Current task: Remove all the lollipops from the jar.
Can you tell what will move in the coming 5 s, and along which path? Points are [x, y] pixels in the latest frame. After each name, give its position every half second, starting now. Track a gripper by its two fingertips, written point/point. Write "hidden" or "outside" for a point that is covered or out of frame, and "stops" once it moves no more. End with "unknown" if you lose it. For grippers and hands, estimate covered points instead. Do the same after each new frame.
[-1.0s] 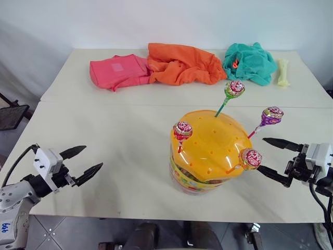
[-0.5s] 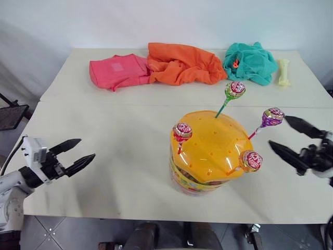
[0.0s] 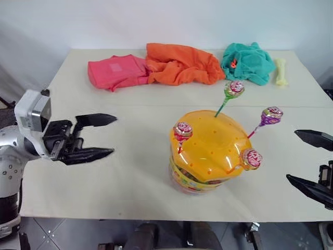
red lollipop: [182, 135] [182, 135] [159, 111] [118, 85] [87, 129] [68, 156] hidden hidden hidden hidden hidden
purple lollipop: [268, 120] [268, 120] [268, 120] [268, 121] [267, 122] [268, 123] [263, 122] [277, 118] [322, 109] [311, 160] [298, 155]
green lollipop: [232, 95] [232, 95] [232, 95] [232, 95] [232, 95] [232, 95] [232, 95] [232, 95] [232, 95] [223, 93] [223, 93]
orange lollipop: [247, 160] [247, 160] [244, 158] [239, 155] [242, 159] [243, 161] [243, 161] [243, 161] [241, 160] [235, 157] [235, 157]
left gripper: [117, 119]/[114, 150] [181, 110]/[178, 152] [166, 104]/[166, 125] [126, 86]/[129, 88] [93, 133]/[100, 137] [77, 145]/[84, 155] [122, 127]/[122, 150] [126, 131]/[124, 155] [134, 136]/[129, 161] [132, 143]/[128, 169] [126, 128]/[125, 152]
right gripper: [294, 132]/[286, 175] [293, 143]/[288, 187] [304, 143]/[298, 187] [309, 136]/[303, 179] [282, 130]/[277, 170] [263, 123]/[259, 158] [246, 116]/[245, 153] [255, 120]/[255, 127] [311, 104]/[308, 107] [307, 149]/[301, 157] [289, 114]/[278, 135]

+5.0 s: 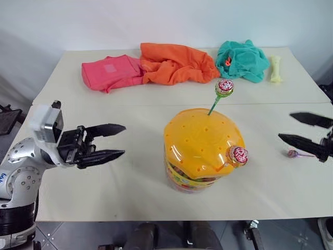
green lollipop: [223, 93] [231, 95] [231, 95] [290, 71] [328, 145] [311, 170] [311, 177] [314, 180] [314, 180] [313, 179] [310, 174]
orange lollipop: [235, 157] [243, 162] [243, 162] [241, 162] [235, 159] [233, 157] [237, 158] [242, 160] [241, 156] [307, 99] [306, 151]
left gripper: [126, 128]/[125, 152] [115, 128]/[116, 148] [120, 128]/[121, 149] [132, 129]/[130, 155] [146, 155]/[141, 182] [147, 151]/[143, 178] [140, 142]/[136, 167] [137, 142]/[133, 167] [138, 145]/[133, 171] [138, 140]/[134, 168] [144, 156]/[139, 184]
right gripper: [289, 114]/[278, 135] [233, 86]/[229, 121] [208, 96]/[209, 109] [272, 77]/[270, 80] [327, 145]/[322, 149] [314, 145]/[297, 158] [269, 126]/[267, 162] [229, 148]/[237, 187] [225, 160]/[226, 165] [293, 109]/[291, 113] [309, 155]/[306, 157]

